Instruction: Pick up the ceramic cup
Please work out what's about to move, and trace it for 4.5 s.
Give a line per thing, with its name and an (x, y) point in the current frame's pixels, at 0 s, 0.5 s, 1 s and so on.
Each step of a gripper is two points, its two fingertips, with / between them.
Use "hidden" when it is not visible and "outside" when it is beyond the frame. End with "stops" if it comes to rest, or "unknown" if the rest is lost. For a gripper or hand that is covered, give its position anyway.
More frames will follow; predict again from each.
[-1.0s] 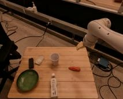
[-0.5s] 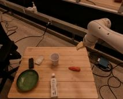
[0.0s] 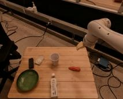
robot's right gripper: (79, 50)/(92, 49) (79, 50)/(92, 49) (79, 51)/(92, 49) (78, 48)/(91, 48) (68, 48)/(80, 49) (66, 49)/(79, 50) (64, 51)/(75, 54) (58, 55)/(69, 57) (56, 58)/(65, 60) (58, 58)/(62, 59)

